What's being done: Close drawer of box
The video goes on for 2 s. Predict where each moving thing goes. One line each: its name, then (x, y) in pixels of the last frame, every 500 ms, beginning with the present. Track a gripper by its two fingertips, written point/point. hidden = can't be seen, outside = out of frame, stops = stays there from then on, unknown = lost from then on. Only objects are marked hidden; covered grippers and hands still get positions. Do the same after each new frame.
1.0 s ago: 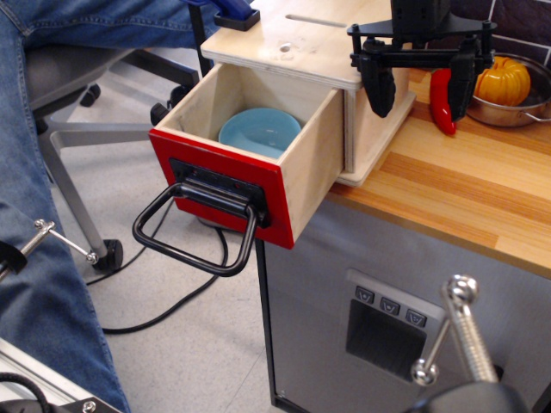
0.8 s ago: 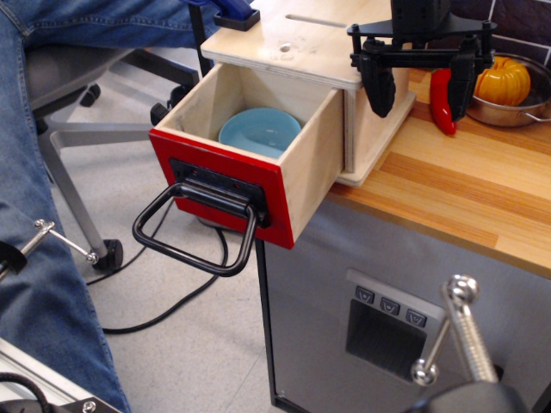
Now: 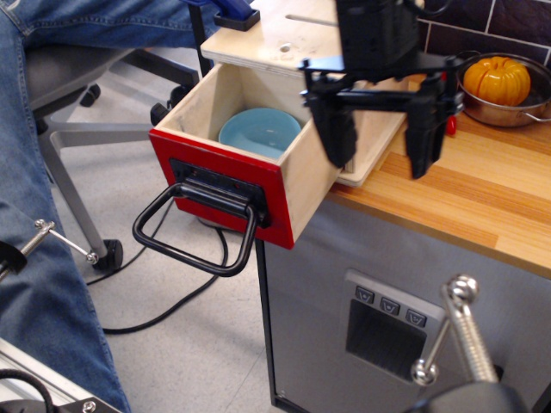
wooden drawer with red front: (250, 153) (250, 153) (250, 153) (262, 138) (283, 114)
light blue bowl: (260, 139) (260, 139) (260, 139) (272, 126) (292, 102)
black robot gripper: (341, 166)/(418, 177) (235, 185)/(294, 201) (177, 182)/(219, 200) (194, 166)/(239, 183) (218, 138)/(269, 153)

